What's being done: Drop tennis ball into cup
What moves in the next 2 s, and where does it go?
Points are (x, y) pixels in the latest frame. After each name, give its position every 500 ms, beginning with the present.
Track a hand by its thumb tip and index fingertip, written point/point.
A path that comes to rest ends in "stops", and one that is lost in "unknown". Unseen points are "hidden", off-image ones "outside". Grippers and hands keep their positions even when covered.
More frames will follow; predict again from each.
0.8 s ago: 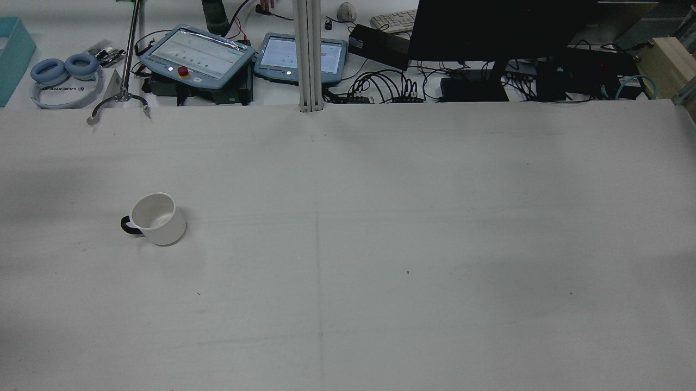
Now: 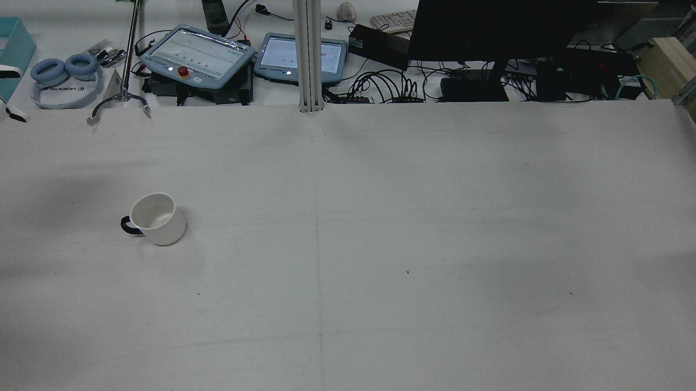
yellow tennis ball: hidden (87, 172) (121, 192) (140, 205) (157, 216)
five-fingered robot hand: outside (86, 194)/(133, 182) (128, 209)/(167, 192) (135, 211)/(161, 202) (116, 184)/(152, 159)

